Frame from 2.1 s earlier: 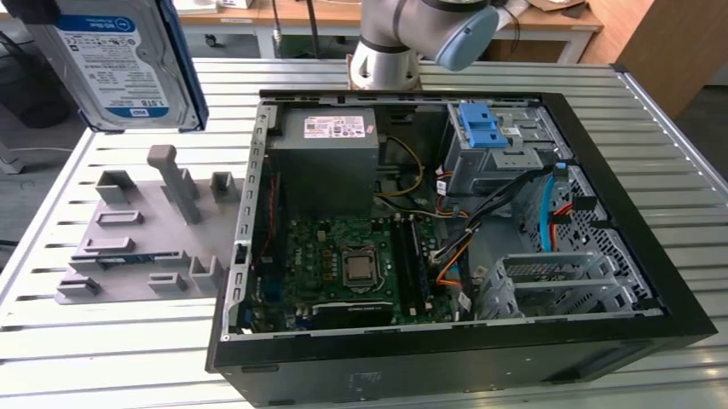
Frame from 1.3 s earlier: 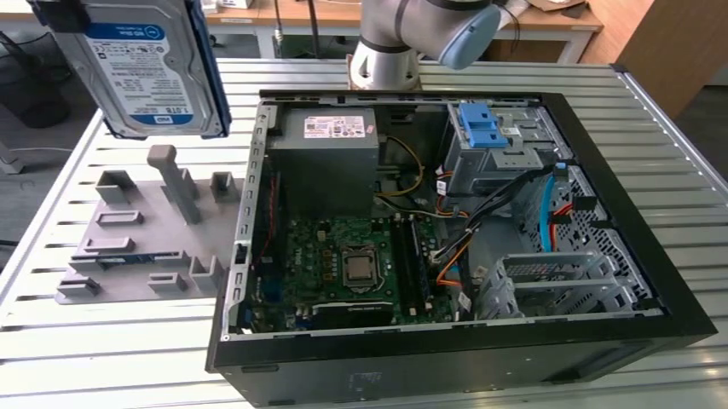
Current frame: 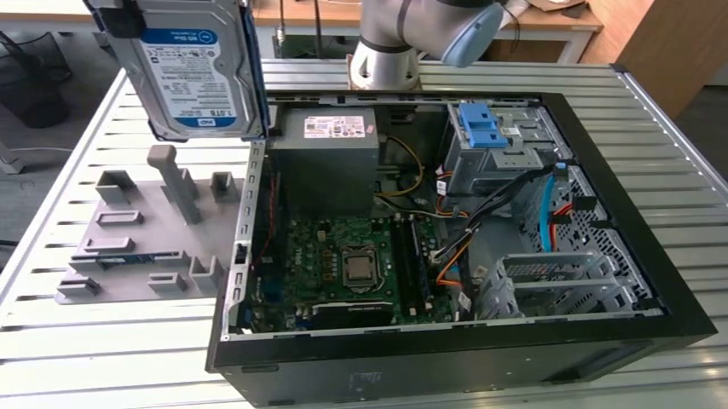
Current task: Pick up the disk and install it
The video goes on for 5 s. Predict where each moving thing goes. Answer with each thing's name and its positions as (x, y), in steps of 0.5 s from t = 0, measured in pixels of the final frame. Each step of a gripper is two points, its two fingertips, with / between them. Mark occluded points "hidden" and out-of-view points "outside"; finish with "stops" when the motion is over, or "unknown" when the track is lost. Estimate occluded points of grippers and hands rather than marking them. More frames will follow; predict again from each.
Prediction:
hard disk in blue caddy: (190, 67) (205, 68) (222, 68) (242, 69) (262, 69) (281, 70) (299, 70) (316, 70) (329, 71) (338, 72) (348, 73)
gripper: (140, 17)/(130, 35) (157, 19)/(148, 37) (174, 20)/(166, 38) (195, 21)/(188, 39) (217, 22)/(212, 40) (238, 23)/(234, 41) (256, 24)/(253, 42) (274, 25)/(272, 42) (289, 26)/(288, 43) (302, 27)/(301, 44) (308, 28)/(307, 46)

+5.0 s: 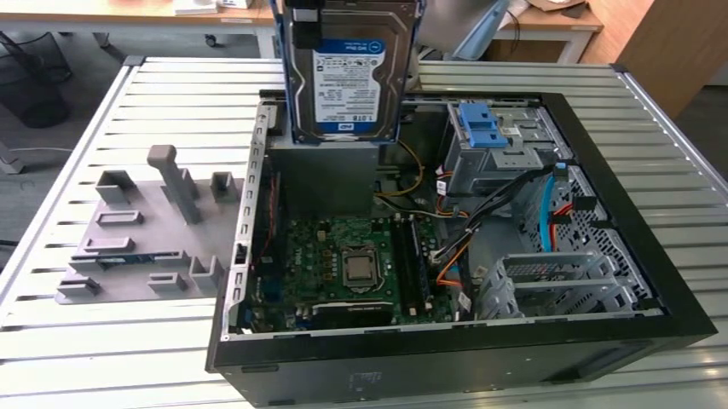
hard disk in blue caddy: (348, 73) (353, 77) (362, 79) (376, 81) (390, 82) (404, 83) (408, 83) (408, 83) (409, 84) (410, 90) (412, 101)
gripper: (308, 28)/(307, 46) (309, 34)/(309, 51) (319, 36)/(320, 54) (335, 38)/(336, 56) (351, 40)/(353, 57) (364, 41)/(367, 59) (366, 41)/(369, 59) (367, 42)/(370, 59) (367, 42)/(370, 59) (368, 47)/(370, 65) (369, 57)/(372, 76)

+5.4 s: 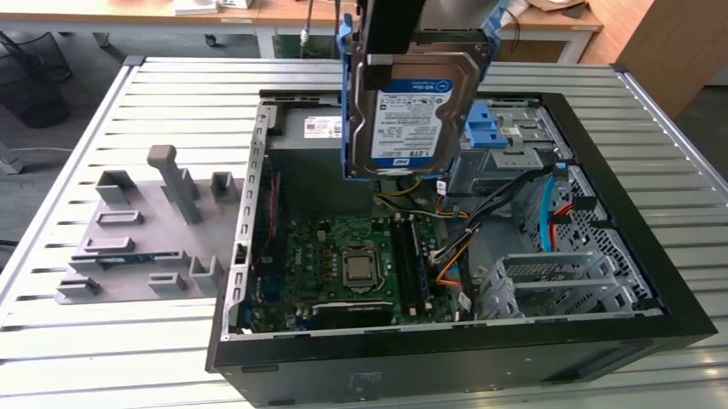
hard disk in blue caddy: (413, 110) (420, 113) (428, 116) (435, 119) (441, 122) (442, 125) (445, 131) (448, 138) (449, 143) stops
gripper: (370, 66)/(373, 86) (373, 72)/(377, 93) (388, 73)/(392, 94) (396, 75)/(401, 96) (399, 77)/(404, 98) (399, 79)/(404, 100) (400, 86)/(405, 107) (402, 96)/(407, 119) stops

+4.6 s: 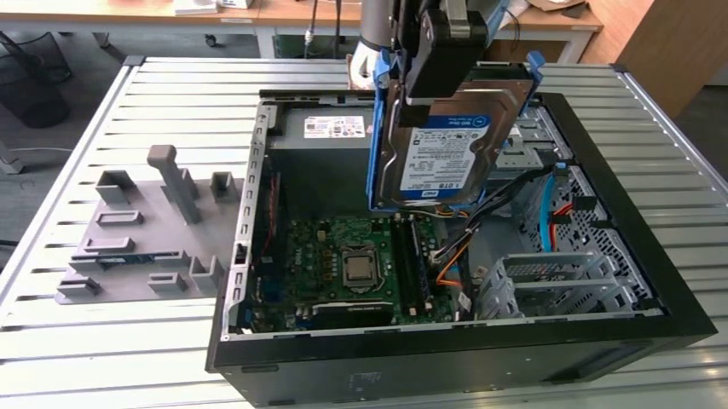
hard disk in blue caddy: (449, 144) (449, 144) (452, 149) (457, 157) (469, 161) (483, 166) (496, 171) (501, 179) (509, 186) (521, 190) (523, 192)
gripper: (403, 99)/(408, 122) (403, 99)/(408, 122) (406, 101)/(411, 124) (409, 109)/(414, 134) (416, 118)/(422, 143) (442, 120)/(450, 145) (450, 124)/(459, 149) (453, 134)/(462, 159) (458, 143)/(467, 170) (473, 146)/(482, 173) (476, 149)/(486, 176)

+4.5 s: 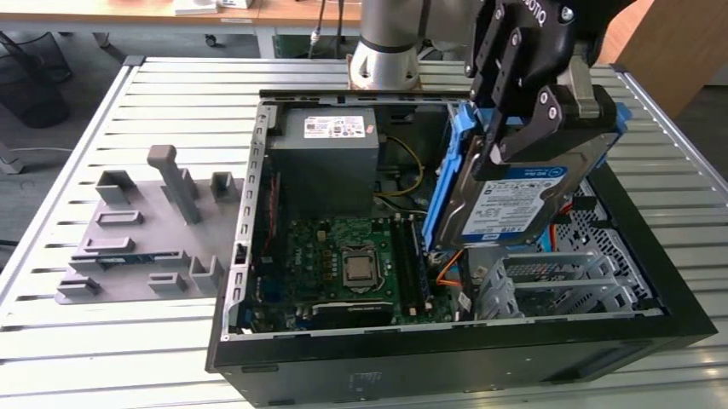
hard disk in blue caddy: (521, 190) (523, 192) (524, 193) (524, 193) (524, 193) (524, 193) (526, 193) (539, 195) (554, 196) (569, 197) (574, 199)
gripper: (473, 146)/(482, 173) (476, 149)/(486, 176) (476, 149)/(486, 176) (476, 149)/(486, 176) (476, 149)/(486, 176) (476, 149)/(486, 176) (477, 149)/(487, 176) (489, 151)/(499, 178) (505, 153)/(516, 179) (522, 154)/(535, 181) (530, 155)/(543, 182)

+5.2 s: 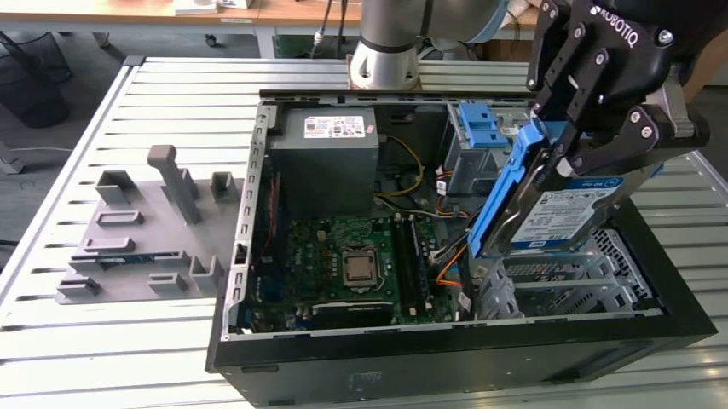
hard disk in blue caddy: (577, 200) (584, 204) (592, 207) (602, 209) (612, 211) (617, 213) (618, 215) (619, 218) (619, 221) stops
gripper: (532, 157)/(545, 184) (537, 163)/(550, 191) (549, 166)/(564, 194) (563, 169)/(578, 196) (572, 170)/(587, 197) (579, 172)/(595, 199) (581, 175)/(596, 203) (580, 179)/(595, 206) (579, 181)/(595, 208) stops

